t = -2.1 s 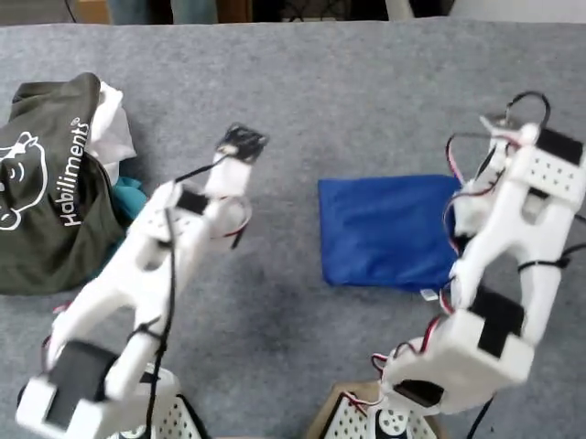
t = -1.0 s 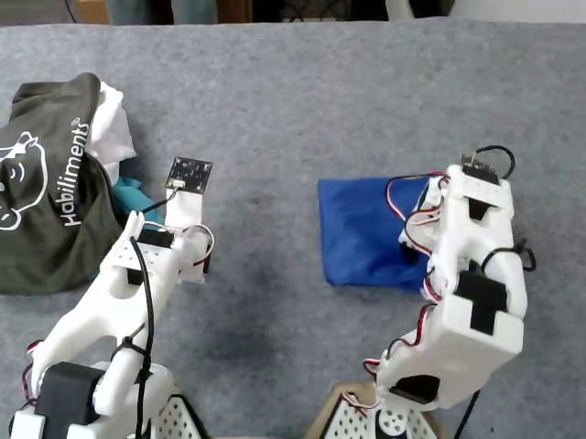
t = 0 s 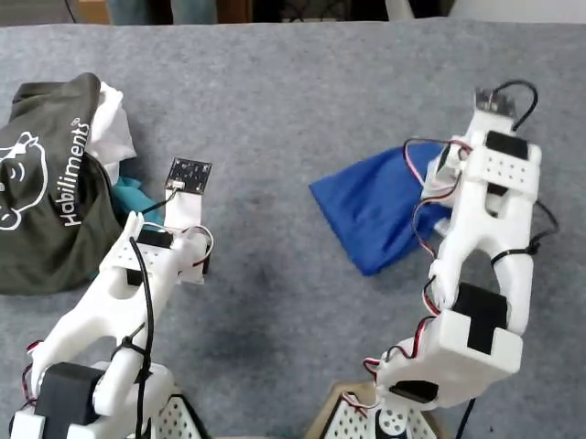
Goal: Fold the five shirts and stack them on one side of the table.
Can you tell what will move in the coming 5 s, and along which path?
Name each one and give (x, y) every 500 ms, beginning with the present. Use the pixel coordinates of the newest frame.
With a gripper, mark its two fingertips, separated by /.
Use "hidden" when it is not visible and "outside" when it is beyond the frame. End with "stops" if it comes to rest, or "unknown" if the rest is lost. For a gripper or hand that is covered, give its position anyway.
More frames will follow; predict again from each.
folded blue shirt: (396, 201) (449, 180) (476, 190) (481, 190) stops
dark green printed shirt: (48, 192) (48, 192) (48, 192) (48, 191) (48, 188) (116, 208) (201, 233) (259, 266) (269, 273) stops
left gripper: (181, 270)/(200, 273) (181, 270)/(200, 273) (168, 260)/(189, 262) (104, 216)/(132, 215) (49, 199)/(60, 199) (109, 196)/(116, 199) (198, 197)/(204, 202) (257, 268)/(268, 278) (204, 224)/(217, 242) (79, 225)/(102, 237) (67, 234)/(97, 232)
right gripper: (449, 185)/(442, 187) (497, 166)/(490, 166) (528, 172)/(517, 169) (540, 169)/(516, 165) (521, 161)/(495, 166) (519, 158)/(493, 164) (521, 156)/(496, 160) (493, 163)/(467, 167) (421, 183)/(395, 193) (330, 220)/(310, 236) (290, 256)/(276, 267)

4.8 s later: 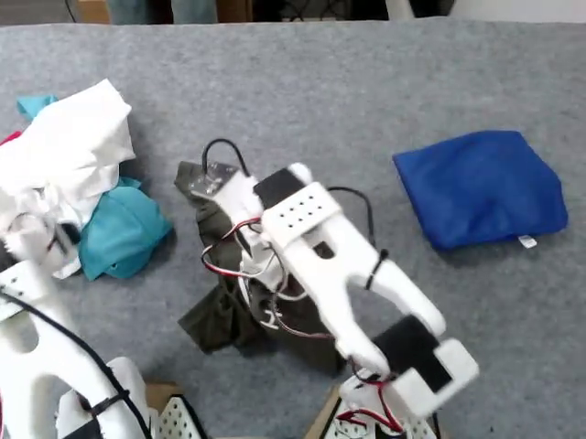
dark green printed shirt: (269, 273) (273, 272) (301, 256) (306, 254) (304, 254) (303, 252) (302, 250) (293, 229) (174, 201) (218, 209) (251, 223)
white shirt: (57, 178) (57, 178) (47, 168) (45, 169) (46, 171) stops
teal shirt: (108, 218) (108, 218) (73, 213) (67, 216) (68, 220) stops
left gripper: (50, 240)/(77, 238) (92, 227)/(126, 223) (30, 221)/(50, 219) (16, 229)/(34, 226) (14, 240)/(33, 236) (20, 256)/(40, 252) (28, 272)/(48, 269) (18, 285)/(37, 284) (18, 285)/(37, 284) (18, 285)/(37, 284) (69, 266)/(88, 264)
right gripper: (277, 261)/(258, 276) (309, 249)/(303, 253) (371, 208)/(364, 211) (341, 211)/(330, 221) (290, 226)/(272, 243) (266, 233)/(252, 246) (249, 238)/(241, 245) (220, 199)/(213, 204) (119, 123)/(112, 130) (284, 93)/(277, 97) (369, 190)/(361, 194)

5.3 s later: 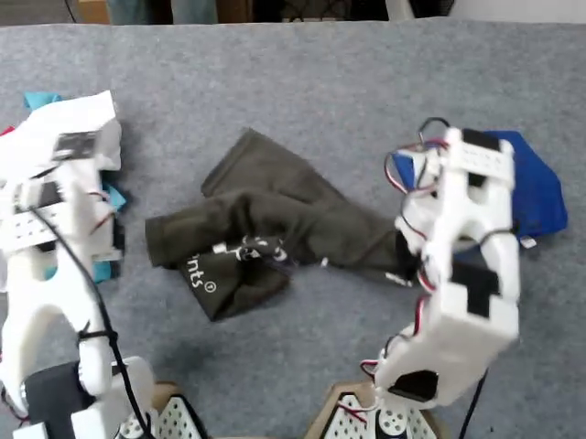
dark green printed shirt: (270, 231) (282, 241) (293, 250) (300, 255) stops
left gripper: (99, 254)/(119, 252) (121, 253)/(142, 251) (144, 251)/(165, 250) (157, 250)/(179, 248) stops
right gripper: (419, 249)/(412, 252) (428, 261)/(419, 266) (438, 274)/(426, 281) (435, 270)/(420, 278) (415, 242)/(394, 252) (400, 228)/(377, 239) (394, 235)/(372, 246) (388, 241)/(368, 252) (391, 241)/(370, 252) (401, 238)/(380, 249) (399, 241)/(382, 249)

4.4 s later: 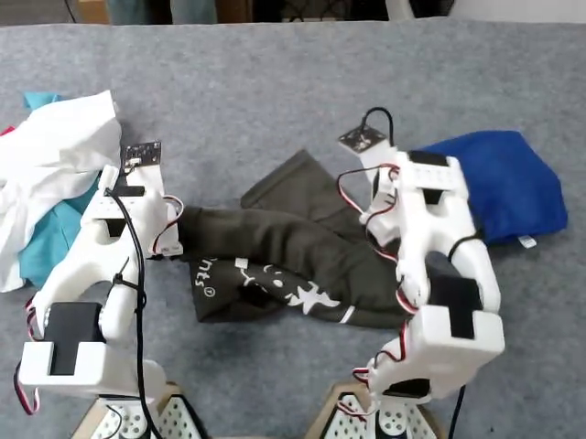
dark green printed shirt: (300, 255) (300, 255) (300, 255) (300, 255) (300, 255) (314, 252) (331, 237) (345, 223) (344, 225) stops
left gripper: (157, 249)/(179, 247) (157, 249)/(179, 247) (157, 249)/(179, 247) (157, 249)/(179, 247) (157, 249)/(179, 247) (157, 230)/(182, 228) (161, 190)/(193, 189) (181, 184)/(212, 186) (217, 210)/(240, 222) (244, 230)/(260, 249) (235, 225)/(252, 241)
right gripper: (401, 238)/(379, 249) (399, 241)/(382, 249) (397, 243)/(385, 249) (395, 245)/(387, 250) (394, 246)/(387, 250) (403, 210)/(396, 214) (444, 153)/(437, 155) (487, 125)/(479, 126) (480, 128)/(472, 128) (474, 130)/(466, 131) (471, 133)/(463, 134)

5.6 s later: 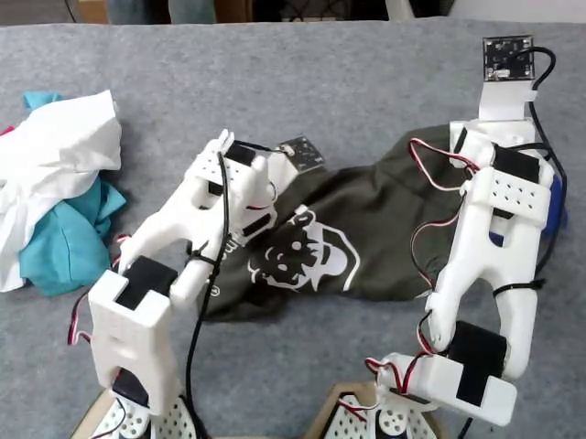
dark green printed shirt: (341, 227) (341, 227) (341, 227) (341, 227) (341, 227) (341, 227) (341, 224) (336, 194) (293, 110) (307, 174) (334, 288)
left gripper: (236, 223)/(253, 240) (261, 234)/(277, 252) (258, 221)/(273, 234) (251, 220)/(263, 234) (247, 228)/(257, 240) (246, 227)/(252, 233) (242, 208)/(248, 213) (209, 129)/(216, 134) (66, 44)/(73, 48) (0, 178)/(0, 181) (0, 263)/(7, 262)
right gripper: (469, 133)/(461, 134) (469, 133)/(461, 134) (469, 133)/(461, 134) (469, 133)/(461, 134) (467, 132)/(459, 133) (465, 132)/(457, 133) (468, 126)/(459, 127) (493, 85)/(485, 86) (551, 0)/(540, 0) (584, 27)/(584, 26) (584, 178)/(584, 176)

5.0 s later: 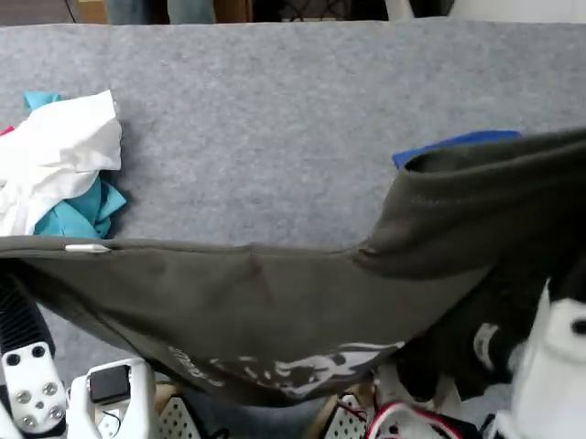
dark green printed shirt: (334, 288) (334, 250) (334, 212) (336, 216) (330, 226) (317, 210) (305, 187) (295, 170) (300, 181) (308, 213) (309, 219)
left gripper: (0, 263)/(7, 262) (0, 241)/(7, 239) (0, 218)/(6, 216) (0, 251)/(2, 248) (5, 224)/(11, 223) (42, 161)/(51, 161) (98, 116)/(106, 117) (143, 83)/(150, 85) (153, 113)/(160, 116) (174, 186)/(181, 191) (178, 216)/(184, 220)
right gripper: (584, 178)/(584, 176) (584, 110)/(584, 107) (584, 41)/(584, 38) (584, 41)/(584, 38) (584, 27)/(584, 24) (544, 3)/(540, 1) (475, 2)/(468, 1) (420, 0)/(411, 0) (422, 15)/(413, 16) (435, 76)/(428, 78) (460, 101)/(452, 102)

